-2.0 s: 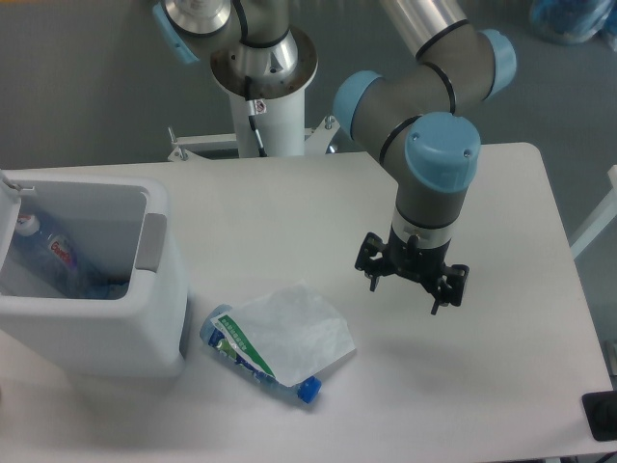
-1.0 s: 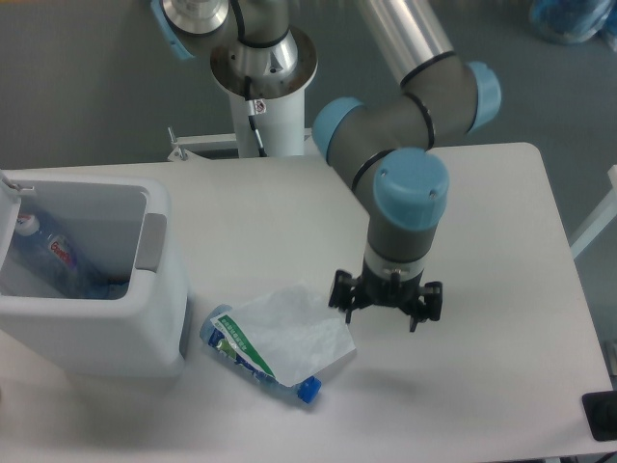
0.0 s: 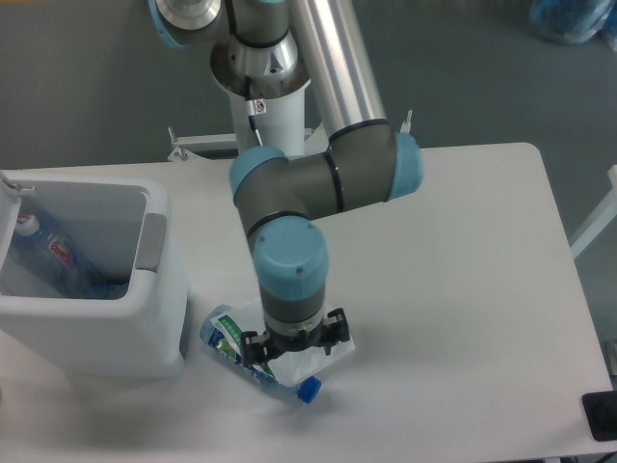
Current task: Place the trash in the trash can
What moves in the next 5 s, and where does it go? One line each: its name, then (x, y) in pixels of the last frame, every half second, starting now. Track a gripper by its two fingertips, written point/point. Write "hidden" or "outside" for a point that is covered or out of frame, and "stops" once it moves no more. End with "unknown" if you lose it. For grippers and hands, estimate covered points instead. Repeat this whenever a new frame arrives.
white plastic wrapper with green stripe: (289, 333) (289, 333) (289, 333) (289, 333) (292, 334) (291, 338) (296, 342) (303, 351) (312, 369) (335, 368) (291, 344)
gripper: (325, 350)/(269, 366) (300, 351)/(244, 367) (289, 353)/(240, 367) (284, 353)/(241, 366) (274, 356)/(247, 365) (264, 358)/(255, 361) (262, 358)/(253, 360) (268, 357)/(265, 358) (291, 353)/(291, 353) (313, 342)/(313, 342) (272, 295)/(272, 295)

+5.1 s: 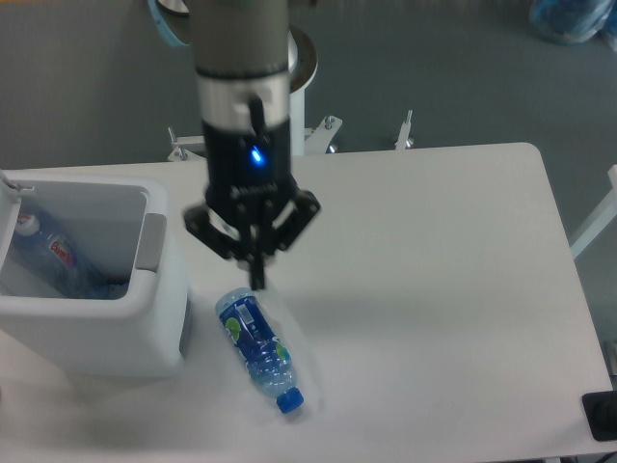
white plastic wrapper with green stripe: (285, 341) (193, 289) (115, 239) (62, 198) (69, 191) (84, 204) (99, 226) (113, 279) (116, 291) stops
gripper: (262, 287)/(262, 287) (157, 209)/(157, 209) (91, 167)/(91, 167) (37, 132)/(37, 132) (44, 127)/(44, 127) (66, 157)/(66, 157) (78, 173)/(66, 165) (96, 180)/(66, 161) (143, 189)/(107, 170) (283, 264)/(220, 243) (326, 338)/(259, 330)

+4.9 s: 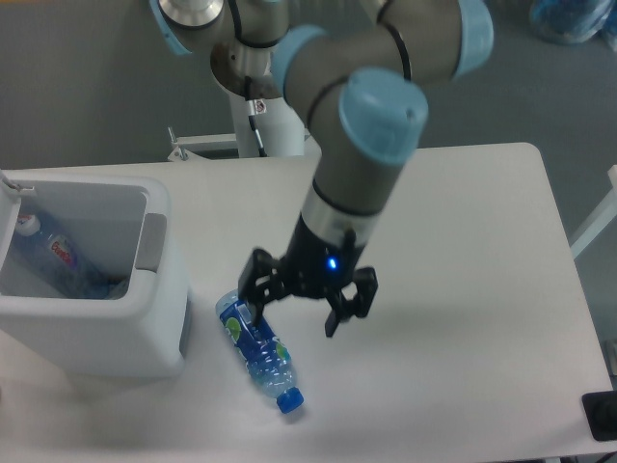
blue-capped plastic bottle: (258, 349) (259, 348) (260, 347) (260, 348) (259, 348) (258, 349) (258, 346) (259, 344) (281, 380) (202, 332) (96, 270)
gripper: (323, 331)/(256, 322) (350, 364)/(288, 365) (353, 396)/(294, 398) (348, 392)/(291, 397) (316, 387)/(262, 397) (323, 392)/(272, 409) (293, 398)/(281, 402) (286, 393)/(282, 394) (304, 430)/(299, 431) (230, 357)/(223, 357) (61, 266)/(51, 264)

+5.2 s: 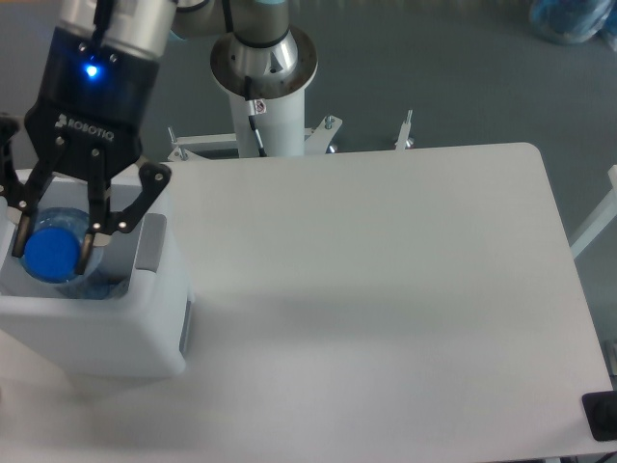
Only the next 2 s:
blue-capped plastic bottle: (60, 248) (91, 252) (103, 262) (110, 274) (114, 282)
gripper: (47, 261)/(38, 258) (90, 276)/(11, 253) (135, 273)/(39, 245) (377, 300)/(293, 289) (453, 292)/(385, 284)

